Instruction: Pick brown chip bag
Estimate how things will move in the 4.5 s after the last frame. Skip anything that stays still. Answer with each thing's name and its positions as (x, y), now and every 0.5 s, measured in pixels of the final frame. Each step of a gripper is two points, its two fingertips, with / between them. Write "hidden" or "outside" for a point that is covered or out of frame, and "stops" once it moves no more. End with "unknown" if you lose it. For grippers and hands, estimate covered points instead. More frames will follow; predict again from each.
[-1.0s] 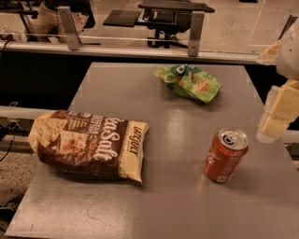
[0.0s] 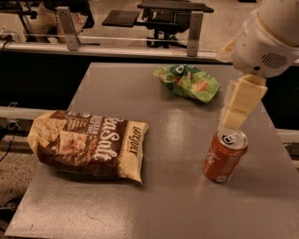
brown chip bag: (89, 145) (89, 145) (89, 145) (89, 145) (89, 145) (89, 144) (88, 143) (86, 131) (86, 117) (85, 99)
robot gripper: (225, 132)/(218, 57) (182, 134)/(175, 63) (147, 145)/(144, 79) (122, 160)/(124, 97) (111, 175)/(115, 115) (109, 176)/(112, 125) (108, 169)/(110, 136) (114, 147)/(115, 129) (120, 128)/(120, 116) (124, 107)/(123, 96)

